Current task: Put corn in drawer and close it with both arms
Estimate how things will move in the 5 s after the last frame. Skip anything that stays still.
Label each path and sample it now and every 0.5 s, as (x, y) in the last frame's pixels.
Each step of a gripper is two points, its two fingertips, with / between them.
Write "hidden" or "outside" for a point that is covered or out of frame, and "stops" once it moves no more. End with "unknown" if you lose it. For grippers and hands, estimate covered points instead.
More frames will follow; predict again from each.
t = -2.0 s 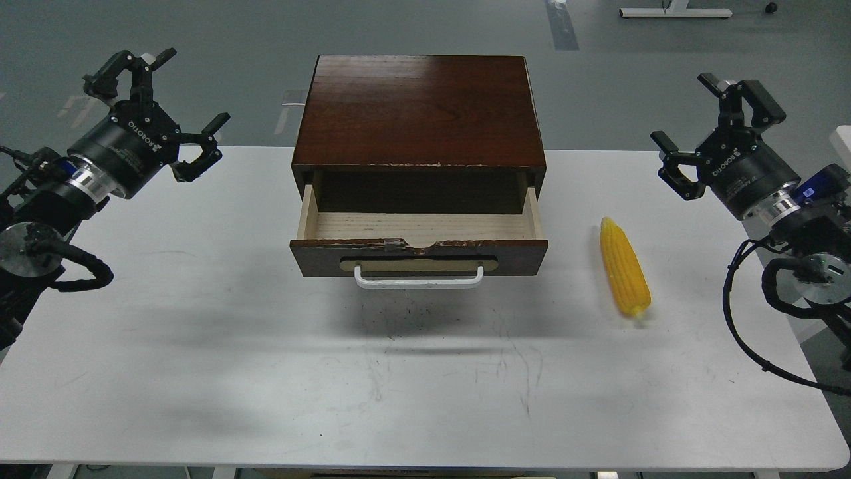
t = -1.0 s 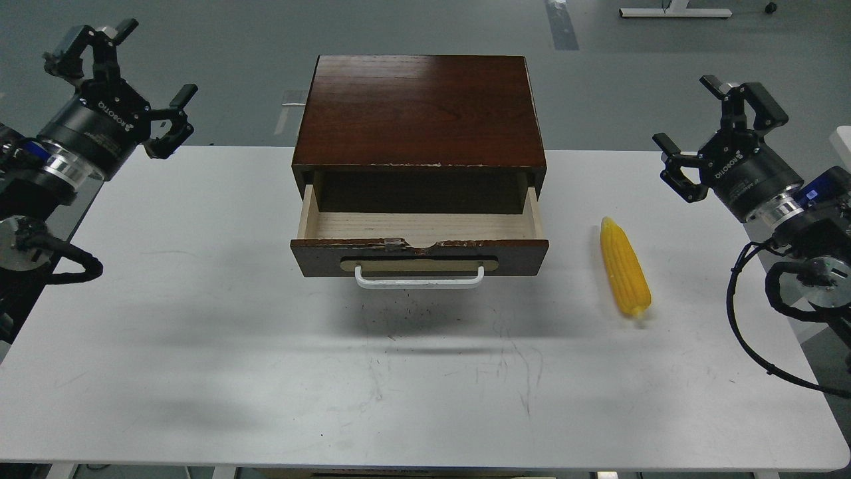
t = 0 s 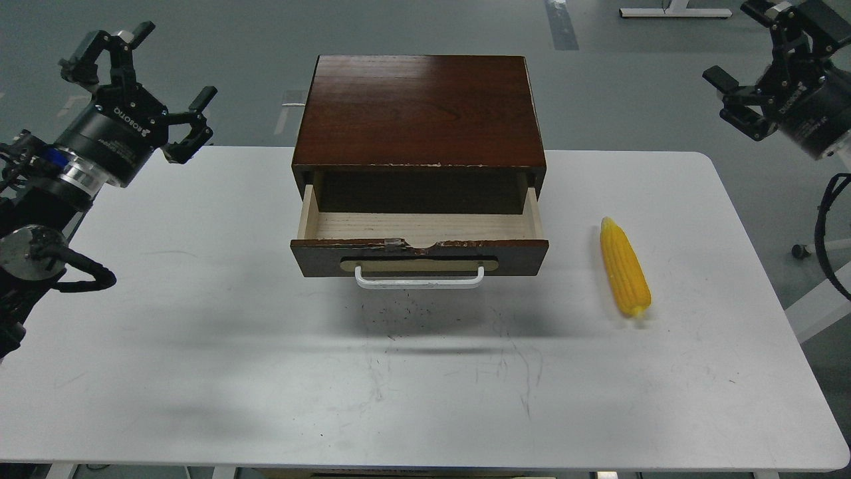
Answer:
yellow corn cob: (625, 267) (625, 267) (625, 267) (625, 267) (625, 267) (622, 206) (534, 53) (409, 102) (391, 182) (394, 201) (408, 205)
robot's left gripper: (142, 14)/(204, 74) (148, 13)/(209, 74) (149, 13)/(210, 74) (154, 14)/(213, 76) (153, 14)/(213, 76) (147, 11)/(208, 73) (137, 2)/(199, 65) outside/(188, 57) stops
robot's right gripper: outside/(711, 65) (630, 146)/(663, 160) (606, 234)/(645, 233) (602, 258)/(640, 257) (605, 278)/(624, 278) (617, 228)/(622, 228) (553, 72)/(559, 68) (431, 127)/(435, 118) (416, 197)/(418, 183) (419, 227)/(422, 188) (415, 228)/(419, 170)

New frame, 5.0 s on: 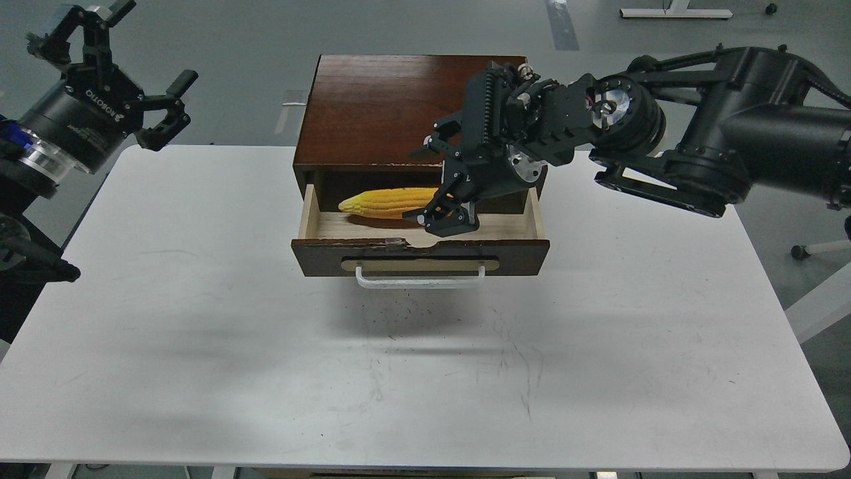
wooden drawer with white handle: (419, 233) (419, 233) (419, 233) (419, 233) (419, 233) (419, 233) (419, 233) (419, 233) (419, 232) (418, 226) (418, 211)
robot's left gripper: outside/(184, 56) outside/(188, 57) outside/(203, 62) outside/(265, 54) (443, 101)/(442, 120) (474, 262)/(474, 262) (448, 315)/(448, 315) (413, 301)/(413, 301) (415, 296)/(415, 296) (403, 274)/(403, 274) (403, 248)/(403, 248)
robot's right gripper: (414, 227)/(419, 169) (430, 47)/(470, 20) outside/(605, 47) (680, 107)/(653, 156) (677, 112)/(652, 161) (678, 113)/(652, 162) (678, 112)/(653, 161) (678, 113)/(653, 162) (678, 116)/(653, 164) (677, 118)/(652, 166) (676, 125)/(652, 173)

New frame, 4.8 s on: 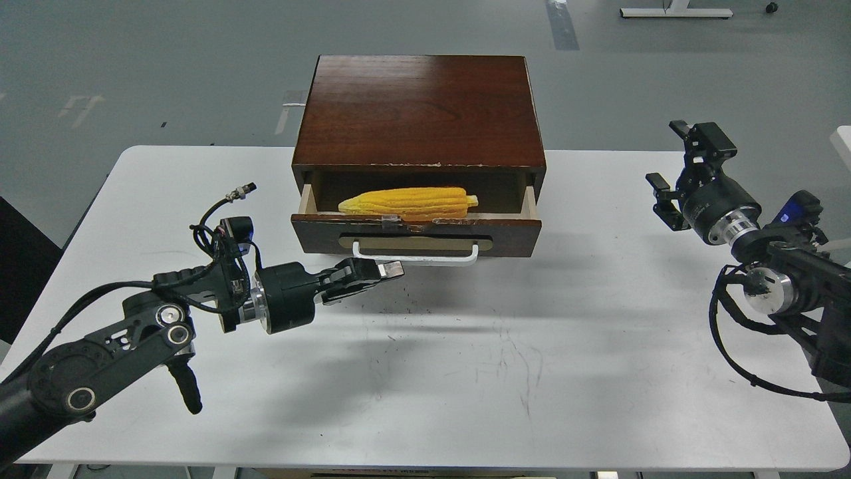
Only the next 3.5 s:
yellow corn cob: (408, 205) (408, 185) hidden hidden hidden hidden hidden hidden
wooden drawer with white handle: (418, 217) (418, 202) (418, 190) (418, 183) stops
robot's left gripper: (403, 260)/(403, 260) (402, 236)/(402, 236) (403, 223)/(403, 223) (400, 206)/(400, 206) (396, 200)/(396, 200) (380, 176)/(375, 206) (230, 24)/(271, 87) (184, 114)/(224, 167)
robot's right gripper: (677, 122)/(652, 170) (676, 128)/(652, 176) (676, 133)/(652, 181) (676, 136)/(652, 183) (677, 136)/(653, 184) (680, 132)/(655, 180) (699, 97)/(665, 146) (657, 108)/(625, 155)

